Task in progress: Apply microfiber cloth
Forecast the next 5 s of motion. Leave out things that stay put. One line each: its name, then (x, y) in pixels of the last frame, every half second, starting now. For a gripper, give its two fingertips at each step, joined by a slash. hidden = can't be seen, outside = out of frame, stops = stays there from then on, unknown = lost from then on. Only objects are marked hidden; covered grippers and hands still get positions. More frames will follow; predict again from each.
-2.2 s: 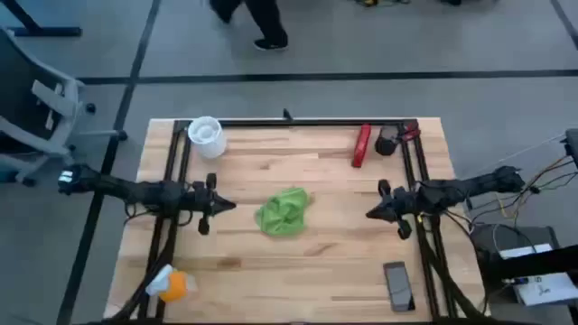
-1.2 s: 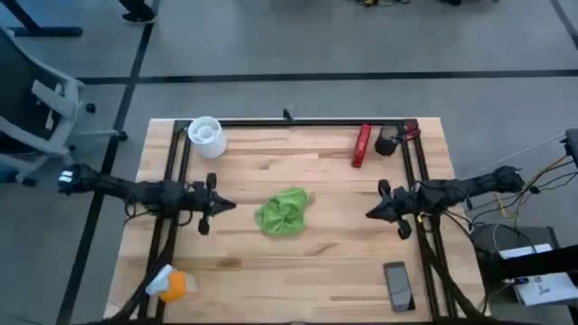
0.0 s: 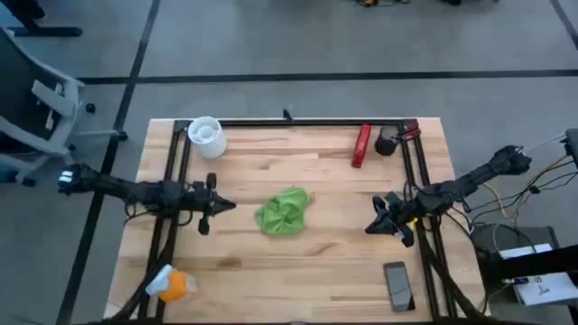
black smartphone: (399, 286) (399, 286) (399, 286) (399, 286) (395, 282) (386, 274) (386, 274) (371, 264) (347, 247) (335, 239) (332, 236)
left gripper: (237, 204)/(237, 207) (237, 204)/(237, 207) (237, 204)/(237, 207) (237, 204)/(237, 207) (236, 202)/(236, 204) (233, 193)/(233, 196) (238, 196)/(238, 199) (257, 201)/(257, 204) (281, 206)/(281, 209) (296, 213)/(296, 218) (305, 223)/(304, 231)
right gripper: (365, 229)/(366, 232) (380, 252)/(388, 256) (391, 271)/(406, 276) (385, 273)/(406, 280) (382, 270)/(403, 274) (371, 264)/(387, 267) (371, 271)/(391, 270) (359, 266)/(380, 265) (335, 246)/(354, 249) (325, 239)/(343, 243) (324, 242)/(341, 244)

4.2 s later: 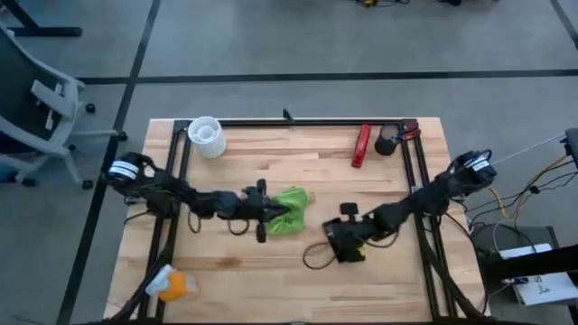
black smartphone: (337, 240) (334, 238) (330, 235) (328, 233) (327, 232) (327, 232) (327, 233) (328, 231) (325, 225) (318, 220) (316, 216)
left gripper: (291, 208)/(291, 210) (300, 217)/(299, 223) (308, 226)/(308, 236) (315, 234)/(314, 246) (316, 234)/(315, 246) (316, 234)/(315, 245) (316, 234)/(314, 245) (310, 231)/(308, 242) (301, 220)/(300, 233) (304, 221)/(300, 231) (310, 223)/(304, 234)
right gripper: (325, 237)/(344, 243) (324, 240)/(342, 244) (323, 243)/(340, 245) (322, 245)/(338, 245) (323, 243)/(338, 245) (323, 241)/(337, 245) (322, 238)/(335, 244) (322, 234)/(334, 242) (320, 229)/(331, 237) (314, 227)/(324, 234) (312, 224)/(323, 231)

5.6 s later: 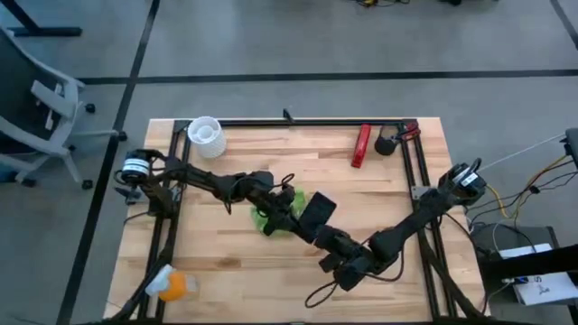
black smartphone: (314, 217) (305, 196) (287, 187) (273, 181) (266, 190) (256, 214) (259, 216) (271, 221) (284, 231) (302, 210) (286, 189)
green microfiber cloth: (280, 211) (280, 211) (280, 211) (280, 211) (280, 211) (280, 211) (280, 211) (280, 211) (280, 210) (281, 200) (267, 179)
left gripper: (307, 227)/(303, 232) (297, 207)/(294, 211) (279, 198)/(276, 202) (265, 193)/(262, 197) (256, 200)/(253, 205) (243, 221)/(241, 225) (246, 222)/(244, 227) (257, 226)/(255, 230) (271, 234)/(268, 238) (291, 217)/(288, 221) (276, 196)/(273, 201)
right gripper: (310, 229)/(323, 225) (310, 235)/(324, 229) (322, 236)/(334, 228) (333, 228)/(338, 233) (312, 240)/(313, 247) (283, 256)/(282, 265) (278, 260)/(277, 268) (279, 262)/(277, 268) (291, 266)/(288, 273) (294, 267)/(292, 273) (306, 263)/(303, 269)

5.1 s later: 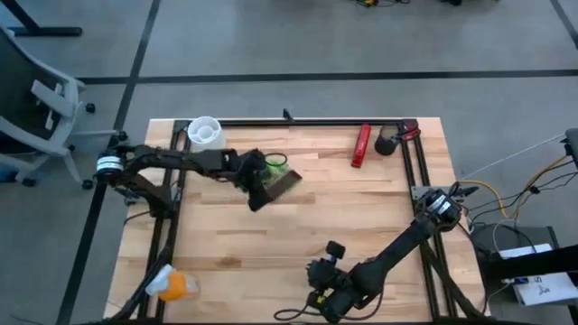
black smartphone: (283, 185) (299, 214) stops
left gripper: (273, 192)/(270, 197) (288, 220)/(285, 225) (289, 215)/(284, 224) (284, 209)/(279, 223) (271, 204)/(267, 219) (242, 220)/(241, 234) (213, 243)/(210, 252) (182, 254)/(175, 266) (149, 263)/(139, 278) (151, 263)/(141, 275) (159, 267)/(148, 281)
right gripper: (308, 263)/(305, 268) (315, 244)/(311, 248) (306, 238)/(302, 243) (303, 235)/(299, 239) (303, 232)/(298, 235) (300, 229)/(296, 233) (298, 226)/(293, 230) stops

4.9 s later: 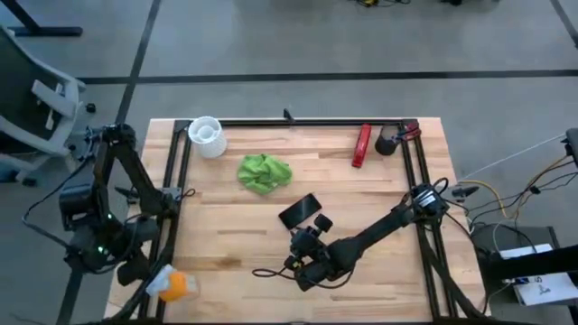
orange spray bottle: (172, 284) (172, 284) (172, 280) (188, 267) (214, 250) (240, 234) (245, 233) (246, 236) (253, 238) stops
left gripper: (157, 266)/(144, 279) (166, 269)/(160, 288) (168, 271)/(162, 284) (186, 260)/(181, 270) (215, 243)/(212, 252) (245, 225)/(243, 235) (240, 218)/(239, 227) (226, 212)/(226, 223) (235, 233)/(234, 241) (238, 235)/(237, 242) (238, 220)/(238, 233)
right gripper: (294, 227)/(290, 232) (296, 227)/(292, 231) (298, 230)/(294, 234) (303, 237)/(300, 241) (309, 244)/(305, 247) (315, 251)/(311, 254) (300, 242)/(294, 248) (280, 229)/(273, 238) (275, 220)/(270, 227) (291, 216)/(287, 225) (304, 210)/(304, 224)

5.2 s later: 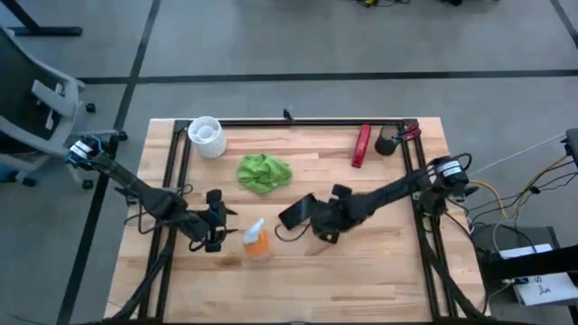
right gripper: (305, 207)/(308, 222) (299, 200)/(310, 215) (296, 200)/(309, 216) (297, 200)/(310, 214) (298, 200)/(312, 213) (298, 199)/(313, 212) (299, 198)/(313, 212) (298, 197)/(312, 211) stops

